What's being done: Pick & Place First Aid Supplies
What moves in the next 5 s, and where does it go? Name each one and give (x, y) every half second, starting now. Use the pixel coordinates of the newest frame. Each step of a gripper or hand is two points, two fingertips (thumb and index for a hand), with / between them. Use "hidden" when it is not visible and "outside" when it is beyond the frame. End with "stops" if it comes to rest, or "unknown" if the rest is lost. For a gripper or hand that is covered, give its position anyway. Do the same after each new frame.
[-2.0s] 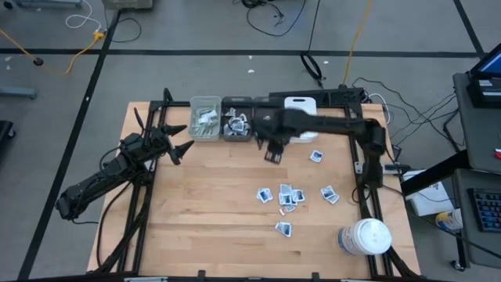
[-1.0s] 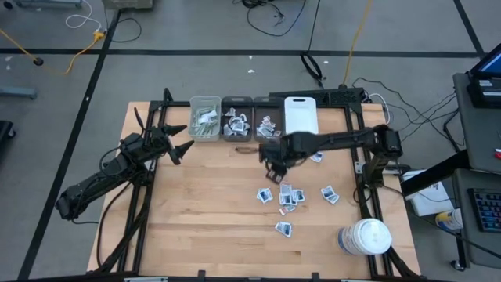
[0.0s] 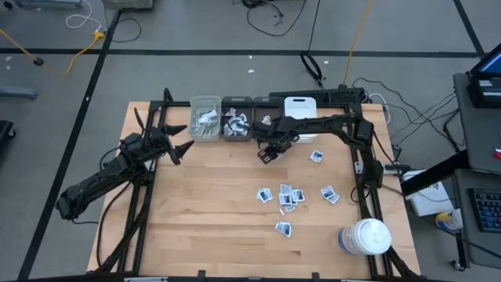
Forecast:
blue and white packet: (277, 154) hidden hidden hidden hidden hidden hidden hidden hidden hidden (269, 132)
robot's right gripper: (272, 152)/(277, 148) (273, 154)/(278, 151) (280, 159)/(280, 159) (287, 174)/(287, 174) (282, 145)/(282, 145) (274, 120)/(274, 120) (269, 127)/(270, 124) (270, 125)/(272, 117) (267, 131)/(267, 122) (264, 149)/(263, 140) (285, 196)/(280, 187)

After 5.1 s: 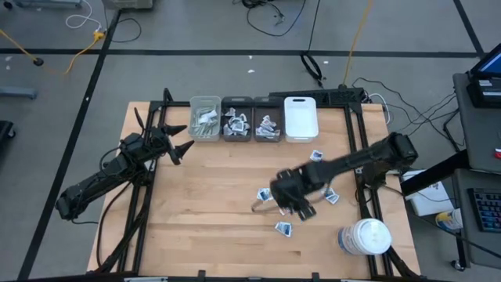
robot's right gripper: (289, 205)/(284, 196) (290, 220)/(284, 212) (287, 219)/(283, 211) (284, 217)/(284, 217) (290, 212)/(290, 212) (296, 203)/(296, 203) (284, 165)/(284, 165) (275, 116)/(275, 116) (267, 121)/(267, 121) (264, 126)/(265, 124) (256, 123)/(260, 115)

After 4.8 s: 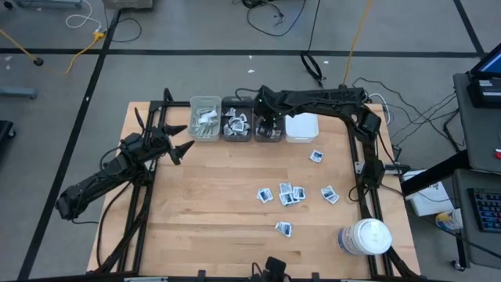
robot's right gripper: (260, 122)/(263, 116) (255, 125)/(261, 118) (251, 143)/(256, 136) (252, 195)/(254, 185) (268, 224)/(271, 213) (273, 233)/(275, 221) (273, 235)/(273, 224) (278, 237)/(275, 227) (273, 233)/(273, 233) (272, 235)/(272, 234) (285, 249)/(282, 240)

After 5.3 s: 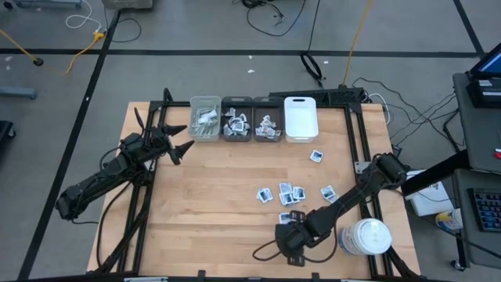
human hand: outside outside outside outside outside outside outside (278, 280)/(286, 274) (282, 278)/(290, 267) (285, 277)/(291, 264) (285, 277)/(289, 262)
robot's right gripper: (285, 249)/(286, 240) (284, 242)/(285, 232) (284, 236)/(284, 235) (286, 227)/(286, 227) (290, 187)/(290, 187) (281, 139)/(281, 139) (272, 104)/(272, 104) (267, 120)/(267, 120) (268, 123)/(269, 117) (268, 116)/(270, 107) (263, 106)/(266, 97)

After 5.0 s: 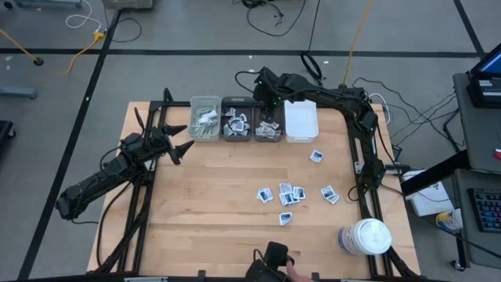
robot's right gripper: (263, 106)/(266, 97) (263, 115)/(266, 106) (276, 125)/(282, 118) (306, 142)/(315, 137) (312, 162)/(320, 157) (309, 164)/(315, 159) (311, 166)/(311, 166) (314, 161)/(314, 161) (315, 149)/(315, 149) (303, 117)/(303, 117) (296, 116)/(296, 116)

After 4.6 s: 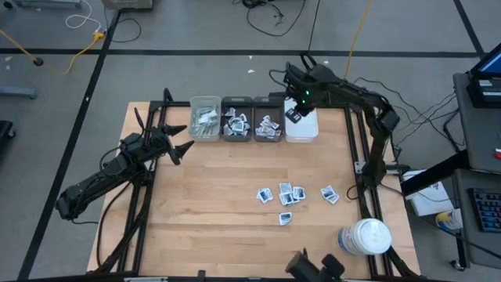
robot's right gripper: (303, 114)/(303, 114) (294, 117)/(294, 116) (291, 122)/(297, 116) (298, 123)/(306, 118) (306, 158)/(315, 154) (325, 188)/(334, 184) (324, 194)/(333, 190) (323, 193)/(327, 191) (321, 190)/(324, 188) (317, 189)/(324, 186) (313, 188)/(318, 186)

